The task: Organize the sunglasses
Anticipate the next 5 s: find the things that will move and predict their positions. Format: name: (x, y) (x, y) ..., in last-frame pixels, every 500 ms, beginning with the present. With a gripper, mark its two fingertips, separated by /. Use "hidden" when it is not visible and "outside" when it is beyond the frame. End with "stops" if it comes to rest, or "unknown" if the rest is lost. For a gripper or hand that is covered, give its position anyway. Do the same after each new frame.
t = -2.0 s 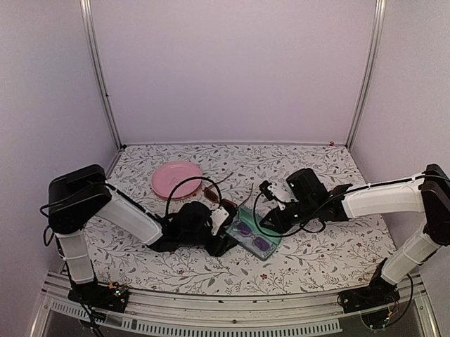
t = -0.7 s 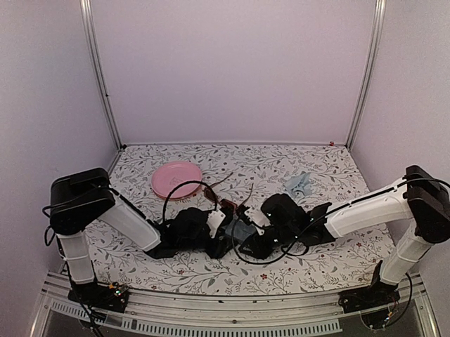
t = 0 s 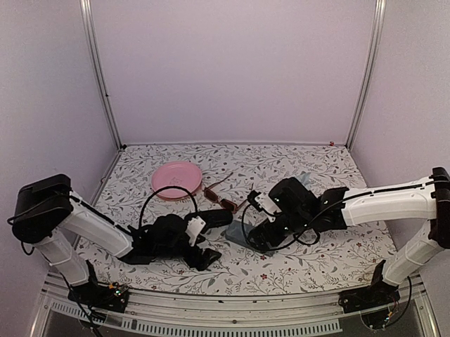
blue-grey glasses case: (250, 238) (234, 237) (218, 236) (202, 235) (186, 239) (176, 242) (176, 242) (176, 242) (176, 242) (176, 245) (176, 248)
black glasses case with tan lining: (208, 219) (208, 219) (208, 219) (208, 219) (208, 219) (208, 219) (208, 219) (208, 219) (208, 219) (213, 226) (222, 237)
robot's left gripper: (204, 239)/(220, 255) (191, 225)/(210, 240) (175, 204)/(198, 216) (139, 168)/(161, 166) (136, 164)/(156, 161) (139, 170)/(159, 169) (160, 185)/(181, 190) (186, 203)/(206, 212) (202, 206)/(219, 218) (208, 220)/(224, 230) (218, 233)/(235, 243)
robot's right gripper: (247, 241)/(268, 224) (248, 245)/(265, 224) (254, 250)/(262, 235) (210, 250)/(217, 232) (179, 252)/(187, 236) (175, 255)/(186, 231) (216, 222)/(234, 203) (245, 225)/(267, 212) (255, 227)/(276, 215) (255, 228)/(277, 216) (254, 228)/(276, 219)

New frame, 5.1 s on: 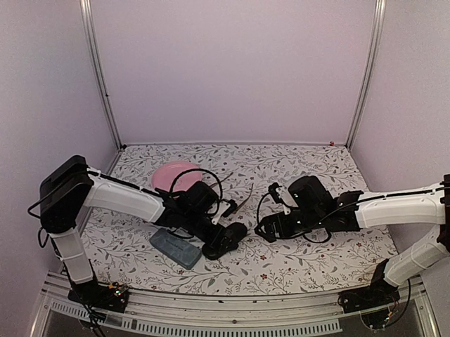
black glasses case with tan lining: (225, 241) (227, 245) (229, 246) (229, 246) (238, 238) (242, 229) (223, 218) (218, 222) (214, 225) stops
robot's left gripper: (219, 237)/(237, 247) (218, 246)/(235, 257) (194, 225)/(213, 238) (176, 218)/(198, 231) (176, 219)/(198, 232) (179, 208)/(198, 218) (199, 203)/(203, 223) (205, 208)/(201, 232) (209, 217)/(205, 232) (209, 220)/(205, 234) (208, 222)/(206, 235)
robot's right gripper: (255, 231)/(278, 223) (257, 233)/(279, 229) (225, 247)/(250, 239) (210, 253)/(238, 244) (222, 255)/(240, 248) (237, 237)/(254, 230) (218, 234)/(227, 222) (211, 241)/(215, 227) (210, 243)/(214, 230) (210, 247)/(214, 232) (212, 248)/(219, 233)

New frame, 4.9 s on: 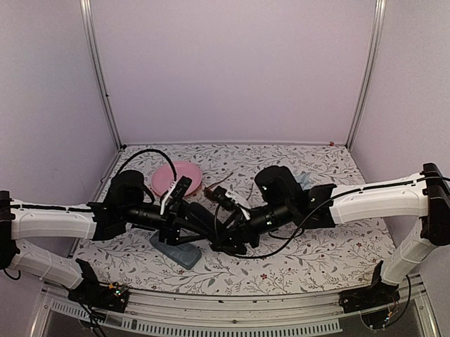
black glasses case with tan lining: (212, 227) (213, 232) (214, 237) (214, 238) (215, 237) (217, 236) (219, 235) (221, 236) (236, 230) (244, 230) (251, 231)
robot's left gripper: (208, 222)/(206, 235) (210, 226)/(208, 238) (211, 231)/(207, 244) (210, 234)/(204, 250) (207, 237)/(200, 254) (206, 236)/(202, 251) (209, 237)/(204, 250) (211, 240)/(206, 252) (212, 233)/(206, 252) (201, 221)/(203, 240) (189, 212)/(200, 227)
robot's right gripper: (212, 249)/(219, 233) (215, 250)/(220, 237) (222, 252)/(223, 243) (229, 244)/(228, 240) (234, 235)/(235, 236) (233, 227)/(239, 221) (226, 237)/(230, 230) (232, 233)/(233, 230) (244, 227)/(245, 225) (262, 226)/(264, 224) (261, 223)/(262, 221)

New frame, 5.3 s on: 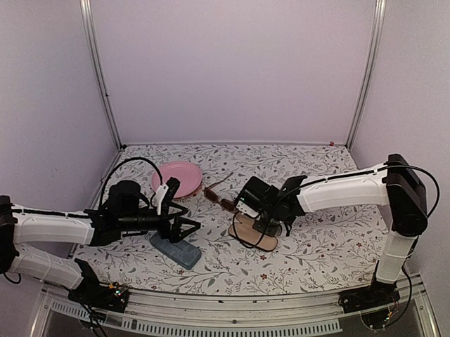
black glasses case with tan lining: (255, 232) (255, 229) (257, 223) stops
light blue cleaning cloth: (297, 185) (297, 185) (297, 185) (297, 185) (297, 185) (297, 185) (298, 185) (295, 182) (284, 175) (255, 231) (236, 271)
robot's left gripper: (187, 211)/(199, 225) (187, 212)/(200, 226) (188, 213)/(201, 226) (185, 211)/(201, 222) (177, 207)/(196, 217) (178, 208)/(196, 217) (178, 208)/(197, 217) (178, 208)/(197, 216) (173, 199)/(193, 206) (147, 190)/(169, 194) (151, 198)/(173, 203)
robot's right gripper: (265, 220)/(266, 217) (264, 221)/(267, 213) (261, 220)/(267, 207) (262, 205)/(273, 191) (291, 180)/(306, 176) (304, 170)/(314, 172) (298, 173)/(303, 175) (301, 171)/(301, 171) (287, 160)/(287, 160) (229, 234)/(229, 234) (240, 246)/(241, 245)

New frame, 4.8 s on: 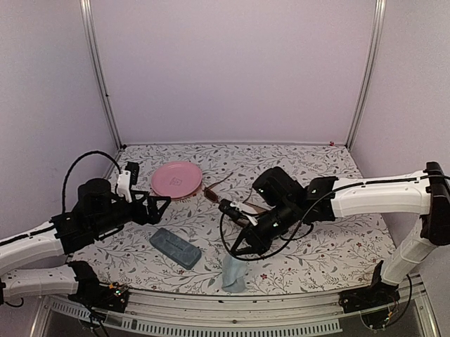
light blue cleaning cloth: (234, 272) (241, 267) (244, 266) stops
robot's left gripper: (148, 194)/(170, 199) (159, 204)/(181, 211) (191, 221)/(204, 233) (226, 237)/(231, 245) (233, 242)/(237, 249) (233, 242)/(237, 249) (231, 240)/(236, 247) stops
robot's right gripper: (232, 252)/(232, 252) (248, 249)/(248, 249) (253, 249)/(253, 248) (257, 258)/(258, 256) (257, 262)/(261, 256) (251, 255)/(253, 252) (257, 246)/(263, 243) (258, 253)/(264, 251) (258, 255)/(261, 255) (255, 252)/(255, 252) (251, 248)/(251, 248)

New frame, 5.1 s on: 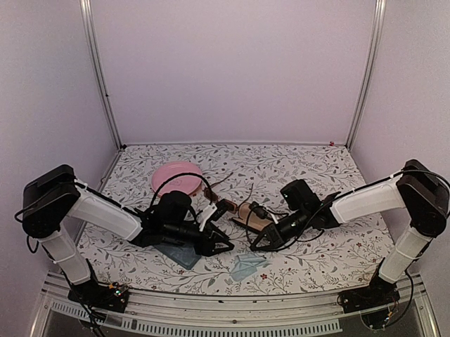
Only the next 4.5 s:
light blue cleaning cloth: (247, 267) (247, 267) (247, 267) (247, 267) (246, 267) (245, 267) (245, 266) (243, 264) (241, 261) (240, 259)
robot's left gripper: (228, 240)/(233, 248) (229, 239)/(233, 247) (228, 240)/(233, 248) (228, 240)/(233, 248) (233, 244)/(237, 252) (243, 250)/(245, 255) (248, 253)/(248, 256) (248, 255)/(248, 255) (244, 247)/(244, 247) (233, 238)/(233, 238)
robot's right gripper: (251, 249)/(252, 248) (256, 252)/(261, 251) (256, 257)/(260, 256) (256, 256)/(256, 256) (253, 255)/(253, 255) (251, 253)/(251, 253) (251, 253)/(251, 253) (250, 251)/(250, 251) (250, 246)/(257, 241) (251, 250)/(260, 246)

